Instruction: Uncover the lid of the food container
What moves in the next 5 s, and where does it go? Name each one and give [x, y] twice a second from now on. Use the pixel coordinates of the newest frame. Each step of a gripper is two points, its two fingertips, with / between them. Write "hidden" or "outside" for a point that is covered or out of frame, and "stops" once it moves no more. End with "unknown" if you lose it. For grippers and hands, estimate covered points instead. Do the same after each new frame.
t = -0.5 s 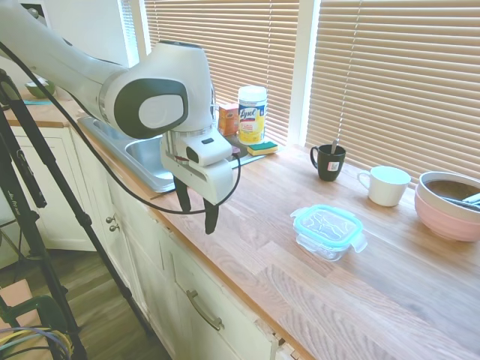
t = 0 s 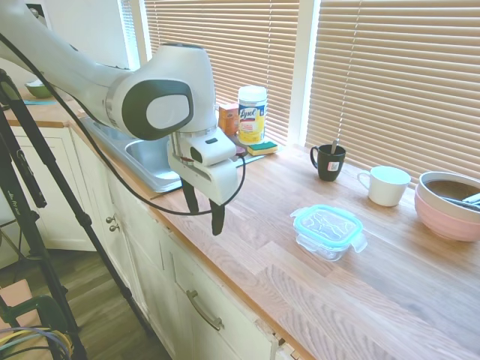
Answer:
clear lid with blue rim: [328, 227] [328, 227] [328, 227] [328, 227] [328, 227] [328, 227] [328, 227] [328, 226] [330, 226] [337, 225] [349, 222]
gripper: [218, 230]/[198, 212] [254, 215]/[233, 205] [281, 199]/[261, 200] [290, 195]/[272, 207] [298, 204]/[281, 219] [313, 202]/[296, 218] [314, 203]/[299, 220] [310, 206]/[301, 216] [307, 208]/[302, 213] [307, 201]/[307, 201] [335, 175]/[335, 175]

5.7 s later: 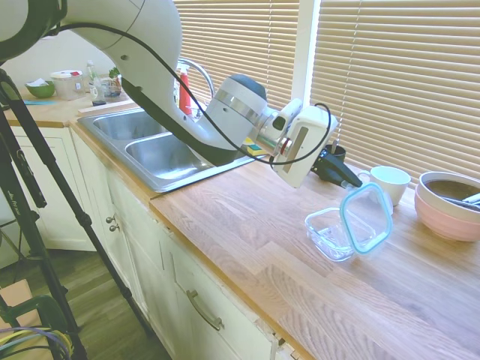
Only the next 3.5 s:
clear lid with blue rim: [366, 218] [360, 180] [327, 149] [289, 163] [261, 180] [248, 188] [248, 196] [248, 202]
gripper: [356, 185]/[356, 185] [368, 157]/[368, 157] [316, 116]/[316, 116] [285, 127]/[285, 127] [270, 159]/[270, 159] [264, 181]/[264, 181] [264, 199]/[264, 199] [266, 205]/[266, 205]

